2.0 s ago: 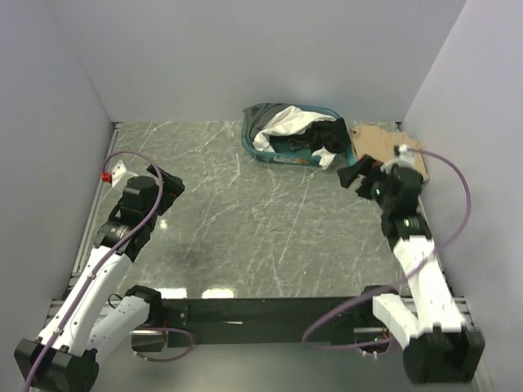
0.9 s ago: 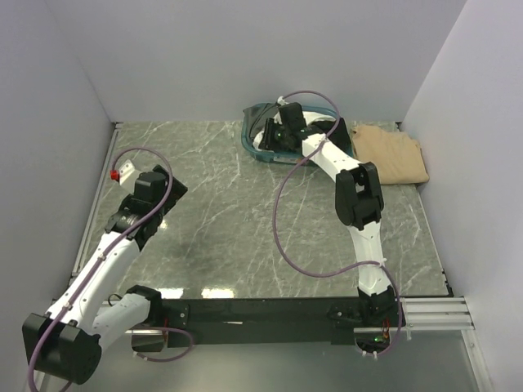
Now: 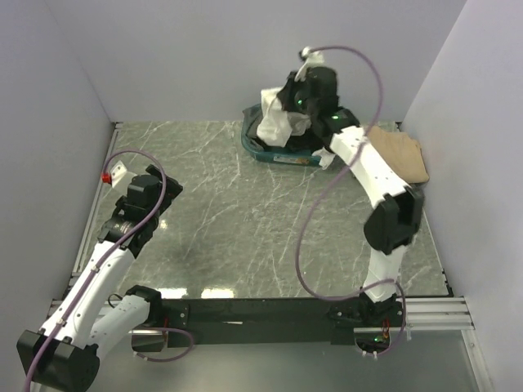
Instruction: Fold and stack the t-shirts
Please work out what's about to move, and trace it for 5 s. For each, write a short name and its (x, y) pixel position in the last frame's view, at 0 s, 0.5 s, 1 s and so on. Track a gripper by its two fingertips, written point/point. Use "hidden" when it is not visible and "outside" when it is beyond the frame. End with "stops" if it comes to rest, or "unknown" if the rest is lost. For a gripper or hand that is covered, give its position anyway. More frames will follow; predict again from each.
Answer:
white t-shirt with black print: (288, 124) (300, 113) (293, 113) (283, 158) (270, 210) (280, 226) (284, 232) (283, 232) (278, 234) (247, 235) (243, 234)
black t-shirt: (312, 137) (305, 144) (302, 147) stops
robot's left gripper: (155, 202)/(175, 181) (155, 202)/(175, 181) (158, 204)/(178, 183) (162, 204)/(181, 184) (161, 208)/(180, 187) (177, 224)/(197, 206) (211, 249)/(233, 239) (238, 253)/(250, 250) (221, 243)/(221, 243) (178, 223)/(178, 223) (178, 219)/(178, 219)
robot's right gripper: (277, 94)/(277, 94) (315, 24)/(315, 24) (298, 27)/(298, 27) (288, 52)/(288, 52) (276, 134)/(276, 134) (336, 194)/(336, 194) (355, 191)/(374, 205) (300, 174)/(323, 173) (292, 186)/(313, 183) (311, 200)/(333, 200) (296, 221)/(314, 219)

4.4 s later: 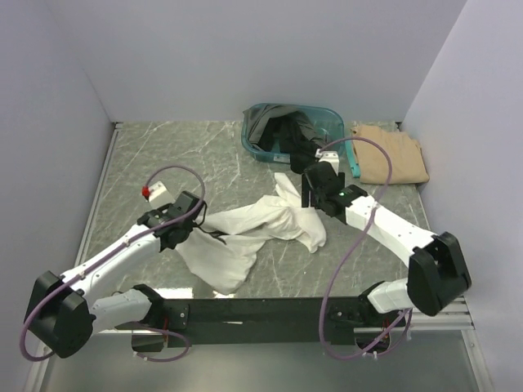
white t-shirt with black print: (248, 235) (243, 234) (243, 234) (241, 198) (244, 185) (244, 193) (242, 209) (240, 206) stops
robot's left gripper: (182, 225)/(182, 225) (178, 219)/(178, 219) (178, 219)/(178, 219) (164, 193)/(164, 193) (115, 164)/(115, 164) (94, 151)/(94, 151) (156, 166)/(156, 166) (173, 163)/(173, 163) (161, 166)/(181, 148) (152, 218)/(168, 194) (158, 261)/(171, 237)
robot's right gripper: (309, 199)/(331, 198) (299, 219)/(318, 217) (299, 236)/(311, 234) (333, 194)/(333, 194) (391, 151)/(391, 151) (404, 159)/(404, 159) (348, 191)/(348, 191) (340, 181)/(340, 181) (340, 166)/(362, 177) (371, 179)/(390, 199) (365, 186)/(384, 205)

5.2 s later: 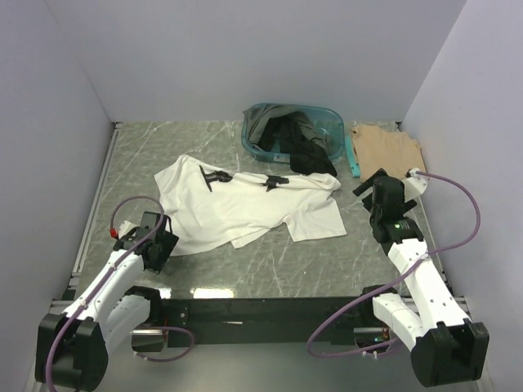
white t-shirt with black print: (239, 204) (239, 204) (239, 204) (240, 202) (240, 202) (240, 201) (241, 200) (247, 196) (265, 190) (255, 207) (262, 252)
robot's left gripper: (162, 263)/(173, 244) (168, 252)/(172, 246) (172, 239)/(172, 239) (169, 232)/(169, 232) (167, 229)/(167, 229) (165, 231)/(165, 231) (166, 232)/(166, 232) (157, 196)/(157, 196) (110, 153)/(110, 153) (32, 149)/(32, 149) outside
robot's right gripper: (364, 186)/(383, 205) (361, 188)/(380, 207) (349, 194)/(370, 208) (341, 214)/(361, 226) (336, 227)/(349, 233) (340, 227)/(343, 228) (341, 231)/(341, 231) (355, 185)/(355, 185) (410, 132)/(410, 132) (498, 121)/(498, 121) outside

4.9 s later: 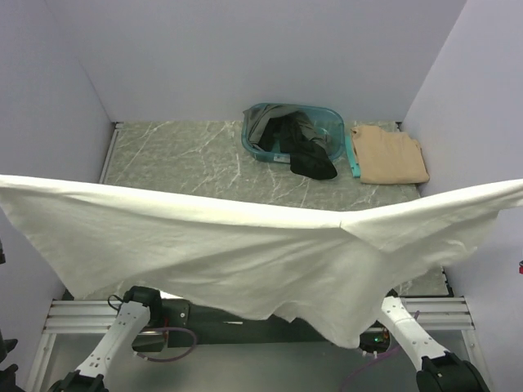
white t-shirt with black print: (263, 253) (253, 245) (257, 239) (254, 237) (252, 235) (251, 234) (249, 237) (245, 241) (244, 245) stops
robot's left gripper: outside (77, 139)/(77, 139) (151, 165)/(151, 165) (168, 155)/(168, 155) (173, 148)/(173, 148) (174, 148)/(174, 148) (169, 149)/(169, 149) (163, 157)/(163, 157) (159, 179)/(159, 179) (155, 191)/(155, 191) (152, 197)/(153, 196)
robot's right gripper: outside (429, 122)/(429, 122) (345, 143)/(345, 143) (330, 142)/(330, 142) (328, 146)/(328, 146) (328, 149)/(328, 149) (331, 162)/(331, 162) (328, 184)/(328, 184) (328, 198)/(328, 198) (326, 220)/(326, 220) (323, 248)/(323, 248)

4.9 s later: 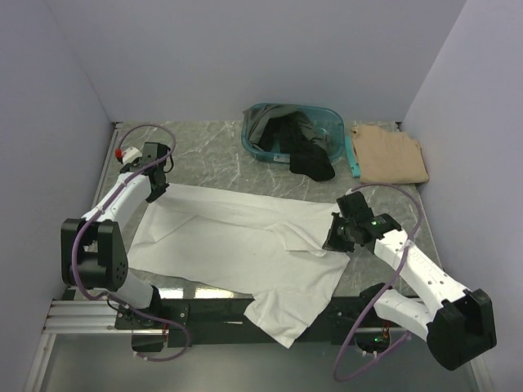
robot's left gripper: (152, 197)/(153, 196) (145, 208)/(166, 190) (218, 199)/(244, 193) (271, 228)/(295, 232) (285, 242)/(300, 246) (288, 242)/(296, 244) (290, 242)/(290, 242) (291, 237)/(291, 237) (288, 236)/(300, 238) (290, 240)/(297, 241) (290, 240)/(292, 240)
robot's right gripper: (324, 247)/(324, 247) (323, 245)/(323, 245) (322, 217)/(322, 217) (322, 207)/(322, 207) (320, 208)/(320, 208) (319, 211)/(319, 211) stops

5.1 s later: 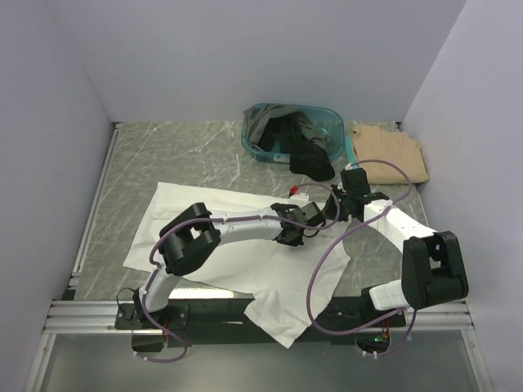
white t-shirt with black print: (244, 248) (244, 248) (244, 248) (244, 248) (244, 248) (244, 248) (244, 248) (248, 241) (249, 235) stops
robot's left gripper: (289, 240)/(290, 240) (290, 238)/(290, 238) (282, 235)/(282, 235) (277, 246)/(277, 246) (268, 249)/(281, 254) (239, 221)/(266, 223) (186, 200)/(208, 187) (181, 204)/(202, 190) (182, 198)/(202, 184) (167, 189)/(188, 173) (140, 252)/(154, 227)
robot's right gripper: (320, 215)/(320, 215) (321, 214)/(321, 214) (323, 221)/(323, 221) (328, 244)/(328, 244) (321, 252)/(331, 255) (311, 224)/(332, 230) (311, 212)/(331, 218) (315, 198)/(333, 202) (315, 187)/(334, 189) (321, 181)/(341, 184) (326, 187)/(347, 194)

